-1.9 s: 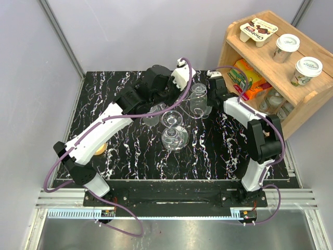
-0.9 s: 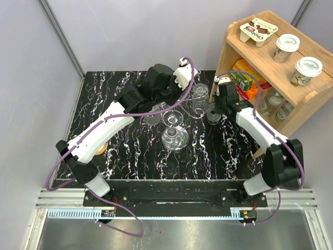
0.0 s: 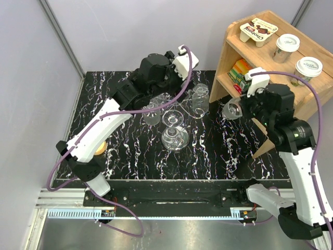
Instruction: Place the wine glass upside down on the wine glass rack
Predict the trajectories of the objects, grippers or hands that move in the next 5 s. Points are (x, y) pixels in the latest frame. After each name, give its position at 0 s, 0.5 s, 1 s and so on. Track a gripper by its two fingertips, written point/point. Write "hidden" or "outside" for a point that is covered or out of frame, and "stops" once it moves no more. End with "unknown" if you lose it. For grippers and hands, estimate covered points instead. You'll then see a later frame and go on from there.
ribbed clear wine glass: (234, 108) (219, 80) (211, 71) (208, 67) (206, 69) (204, 72) (201, 81) (198, 81) (195, 82) (197, 90) (198, 89)
robot's left gripper: (176, 72)/(190, 89) (185, 65)/(199, 82) (180, 65)/(190, 74) (185, 70)/(194, 78) (192, 75)/(195, 77) (192, 75)/(193, 75) (187, 80)/(188, 80) (184, 80)/(184, 80) (184, 74)/(184, 74) (184, 76)/(184, 76) (183, 71)/(184, 72)
robot's right gripper: (241, 102)/(242, 101) (228, 70)/(230, 69) (220, 60)/(222, 59) (217, 57)/(219, 57) (214, 60)/(216, 59) (213, 65)/(214, 64) (205, 81)/(210, 77) (203, 95)/(212, 87) (210, 90)/(225, 78) (204, 89)/(217, 78) (202, 87)/(215, 76)

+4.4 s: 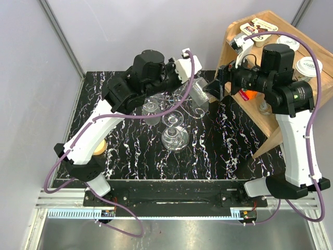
ribbed clear wine glass: (197, 90) (198, 90) (200, 89) (203, 91) (209, 95) (215, 100) (215, 105) (212, 108) (209, 110) (208, 110) (205, 110)
robot's left gripper: (185, 77)/(185, 77) (184, 72)/(184, 72) (187, 73)/(187, 74) (195, 77)/(195, 78) (202, 83)/(202, 84) (207, 89)/(207, 89) (209, 94)/(209, 95) (206, 98)/(206, 99) (204, 99)/(204, 99) (203, 99)/(203, 99) (199, 99)/(199, 100)
robot's right gripper: (204, 88)/(218, 77) (202, 88)/(215, 77) (209, 78)/(226, 69) (236, 70)/(259, 67) (245, 73)/(268, 72) (245, 75)/(268, 74) (243, 77)/(266, 76) (241, 81)/(264, 79) (239, 83)/(261, 81) stops

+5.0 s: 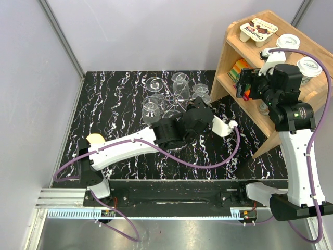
ribbed clear wine glass: (204, 110) (200, 111) (197, 112) (195, 114) (194, 118) (195, 122) (197, 122) (200, 122) (201, 121) (199, 121) (198, 122)
robot's left gripper: (199, 99)/(199, 99) (194, 100)/(194, 100) (192, 102)/(192, 103) (190, 103)/(190, 103) (189, 108)/(189, 109) (190, 113)/(189, 113) (194, 112)/(194, 113) (197, 114)/(197, 114) (198, 111)/(197, 115) (198, 106)/(195, 116) (197, 102)/(193, 121)
robot's right gripper: (238, 84)/(260, 83) (237, 86)/(259, 84) (237, 87)/(259, 85) (237, 87)/(259, 85) (233, 87)/(254, 85) (231, 88)/(252, 86) stops

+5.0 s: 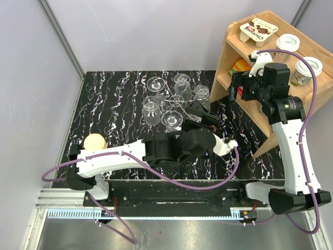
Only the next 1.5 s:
robot's left gripper: (197, 102)/(193, 121) (192, 94)/(192, 118) (114, 54)/(138, 70) (93, 74)/(115, 78)
robot's right gripper: (229, 89)/(250, 87) (225, 94)/(245, 89) (227, 97)/(247, 89) (227, 91)/(247, 84)

